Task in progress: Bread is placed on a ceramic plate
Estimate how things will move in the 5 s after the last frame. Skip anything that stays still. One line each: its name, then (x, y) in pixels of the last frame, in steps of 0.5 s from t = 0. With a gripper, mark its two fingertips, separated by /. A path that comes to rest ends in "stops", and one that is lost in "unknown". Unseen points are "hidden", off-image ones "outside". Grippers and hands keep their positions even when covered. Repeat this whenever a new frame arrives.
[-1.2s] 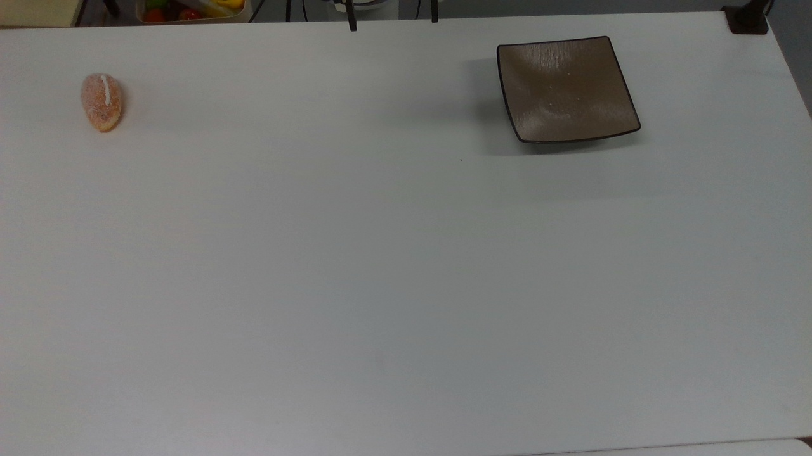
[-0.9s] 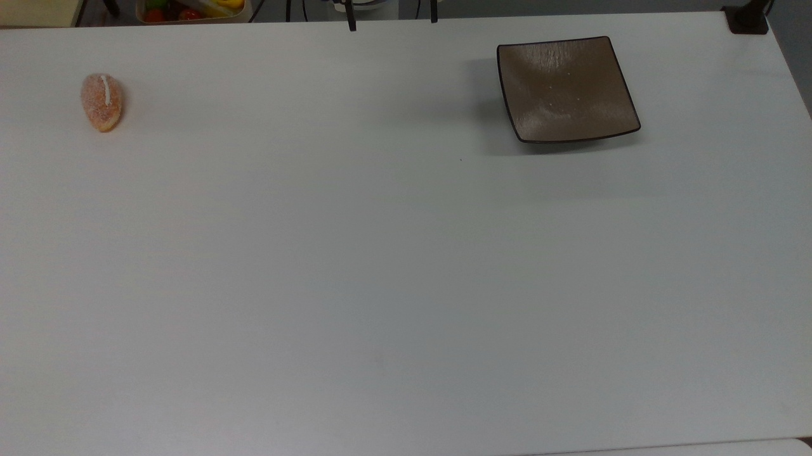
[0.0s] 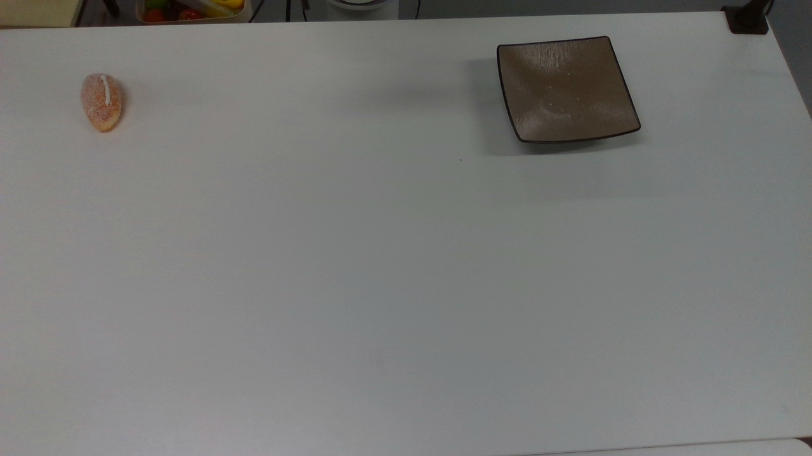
oval bread roll: (103, 103) (103, 103) (103, 103) (103, 103) (103, 103) (103, 103) (104, 103) (104, 103) (102, 83) (140, 39) (247, 18)
black two-finger gripper: (306, 10)/(388, 1) outside (75, 37)/(145, 27) (71, 57)/(137, 49) (65, 82)/(128, 77) (68, 95)/(127, 90) (79, 98)/(128, 94) (90, 97)/(118, 93) (91, 74)/(112, 71) (126, 29)/(150, 25) outside

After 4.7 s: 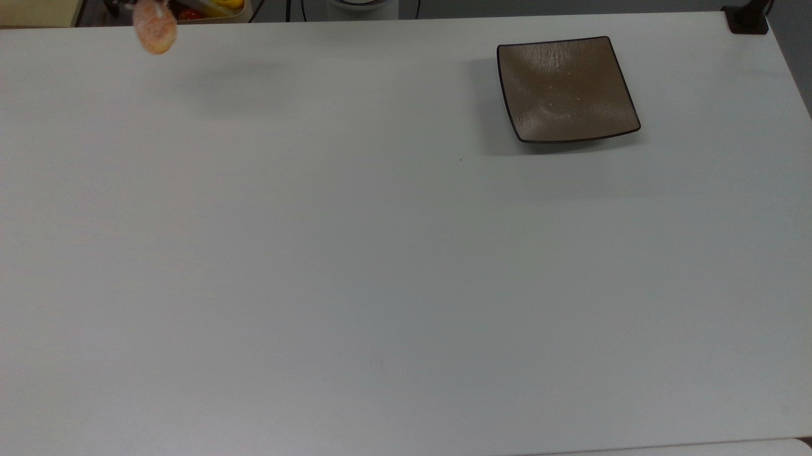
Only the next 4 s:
oval bread roll: (155, 24) (290, 16) (418, 11) (509, 28) (558, 64) (560, 92) stops
black two-finger gripper: (141, 13)/(165, 9) outside outside outside (543, 60)/(569, 53) (543, 91)/(573, 82) (529, 90)/(585, 73) (526, 61)/(591, 46) (502, 5)/(576, 0)

